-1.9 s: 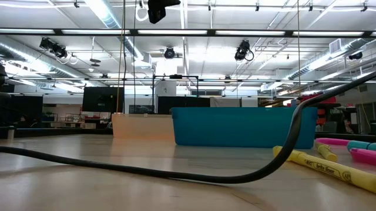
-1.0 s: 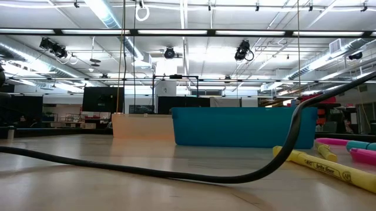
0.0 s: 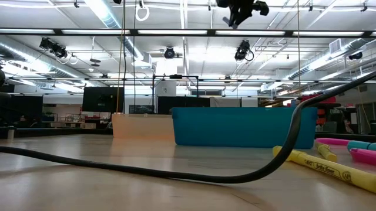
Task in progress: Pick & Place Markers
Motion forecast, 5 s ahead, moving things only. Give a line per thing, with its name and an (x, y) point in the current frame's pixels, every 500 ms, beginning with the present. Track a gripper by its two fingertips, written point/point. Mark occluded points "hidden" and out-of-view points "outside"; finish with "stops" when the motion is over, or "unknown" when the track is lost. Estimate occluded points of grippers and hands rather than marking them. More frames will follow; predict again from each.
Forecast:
grey marker with black cap: (230, 23) (231, 40) (236, 60) (235, 78) hidden hidden hidden hidden hidden hidden hidden
robot's right gripper: (230, 26)/(232, 26) (231, 41)/(233, 42) (235, 61)/(237, 61) (238, 72)/(241, 72) (233, 91)/(235, 91) (239, 113)/(242, 113) (240, 127)/(243, 127) (236, 127)/(243, 127) (230, 126)/(243, 128) (232, 109)/(243, 112) (258, 94)/(270, 96)

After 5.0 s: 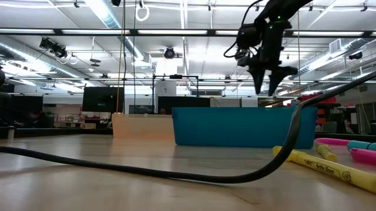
pink highlighter: (334, 142) (334, 142) (334, 142) (334, 142) (334, 142) (334, 142) (334, 142) (334, 142) (331, 136) (321, 105) (305, 77)
robot's right gripper: (258, 94)/(270, 96) (279, 74)/(291, 77) (308, 64)/(319, 65) (312, 59)/(323, 62) (327, 92)/(337, 93) (341, 125)/(352, 125) (345, 146)/(354, 145) (351, 147)/(358, 146) (355, 145)/(356, 145) (330, 112)/(330, 112) (321, 77)/(321, 77)

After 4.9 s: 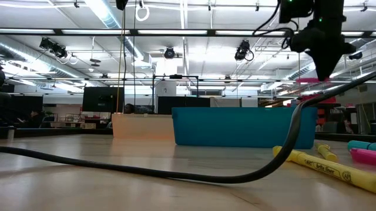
pink highlighter: (313, 80) (275, 66) (228, 16) hidden hidden hidden hidden hidden hidden hidden (157, 3)
robot's right gripper: (323, 81)/(323, 81) (280, 70)/(281, 70) (229, 20)/(229, 21) outside outside outside outside outside outside outside outside

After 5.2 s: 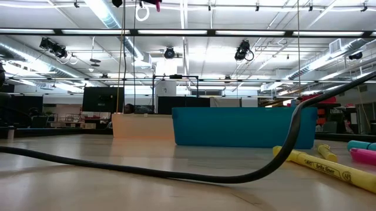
pink highlighter: (157, 3) (151, 18) (149, 39) (152, 57) (156, 79) hidden hidden hidden hidden hidden hidden
robot's left gripper: (160, 2)/(161, 1) (153, 18)/(155, 17) (152, 45)/(154, 45) (154, 63)/(156, 62) (157, 87)/(159, 87) (159, 105)/(161, 105) (160, 123)/(162, 122) (158, 134)/(160, 134) (154, 134)/(167, 133) (161, 114)/(173, 113) (163, 76)/(173, 75)

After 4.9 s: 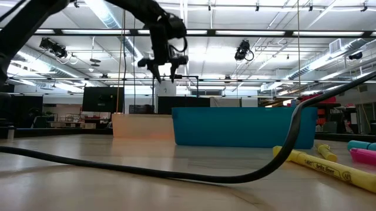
robot's left gripper: (162, 83)/(173, 82) (165, 56)/(176, 58) (200, 68)/(210, 67) (206, 13)/(211, 1) outside outside outside outside outside outside outside
robot's right gripper: outside outside outside outside outside outside (285, 10)/(268, 21) (310, 23)/(290, 34) (318, 56)/(297, 64) (332, 98)/(308, 104) (321, 124)/(299, 127)

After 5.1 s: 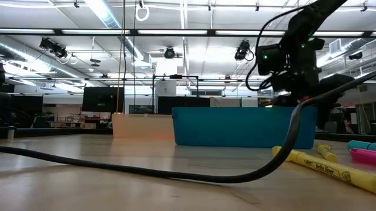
green highlighter: hidden hidden (303, 142) (308, 142) (316, 142) (318, 142) (312, 142) (316, 138) (329, 116) (303, 69) (242, 29)
teal plastic bin: (244, 127) (243, 127) (239, 127) stops
robot's right gripper: (322, 129)/(300, 132) (330, 143)/(306, 144) (322, 142)/(303, 143) (315, 142)/(308, 143) (327, 141)/(327, 141) (328, 140)/(323, 141) (325, 149)/(316, 148) (319, 142)/(318, 142) (346, 116)/(345, 117) (305, 69)/(305, 70) (234, 22)/(234, 23)

